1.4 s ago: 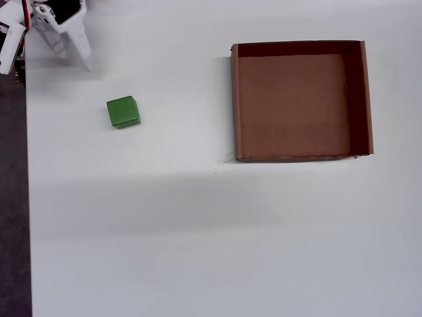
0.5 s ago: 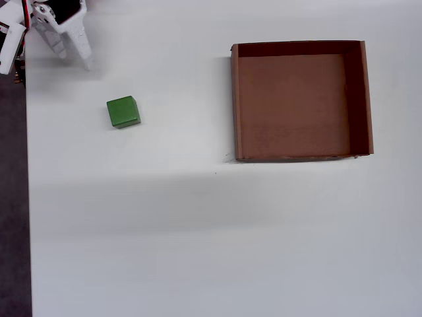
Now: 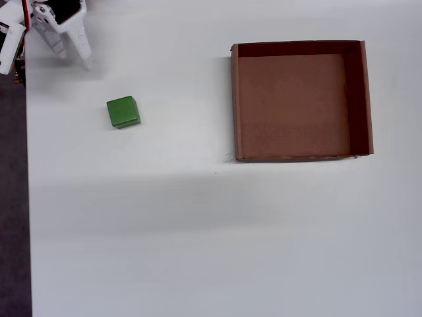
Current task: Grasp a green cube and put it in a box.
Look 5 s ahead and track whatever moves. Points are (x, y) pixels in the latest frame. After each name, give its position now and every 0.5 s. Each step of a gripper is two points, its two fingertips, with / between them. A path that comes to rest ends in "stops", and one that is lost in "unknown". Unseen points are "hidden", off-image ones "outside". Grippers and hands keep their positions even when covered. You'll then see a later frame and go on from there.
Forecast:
gripper: (64, 45)/(72, 54) (67, 54)/(75, 62) (71, 83)/(82, 90) (85, 84)/(97, 89) (86, 91)/(98, 95) (85, 95)/(102, 101) (86, 100)/(112, 111) (95, 104)/(122, 114) (101, 105)/(128, 114) (101, 105)/(122, 112) (101, 103)/(116, 107)

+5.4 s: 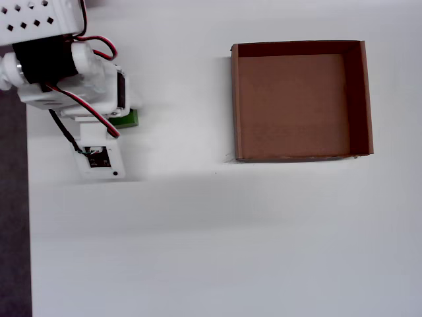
green cube: (123, 113) (122, 115) (125, 105) (140, 91) hidden hidden (227, 26) (252, 51) (263, 61) (266, 65) (268, 68)
gripper: (101, 103)/(112, 106) (101, 104)/(109, 106) (101, 98)/(109, 100) (113, 84)/(122, 86) (139, 61)/(148, 62) (173, 31)/(182, 30) (200, 34)/(209, 33) (229, 53)/(238, 52) (239, 65)/(248, 64) (238, 69)/(246, 68) (240, 70)/(248, 69)

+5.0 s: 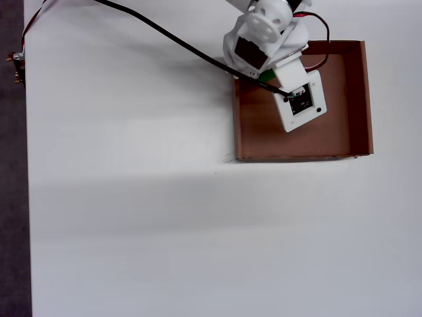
green cube: (268, 68) (268, 74) (268, 81) (268, 86) stops
gripper: (240, 70)/(248, 69) (240, 70)/(252, 68) (205, 79)/(219, 79) (89, 66)/(102, 73) (64, 51)/(73, 60) (65, 49)/(72, 57) (64, 44)/(71, 53) stops

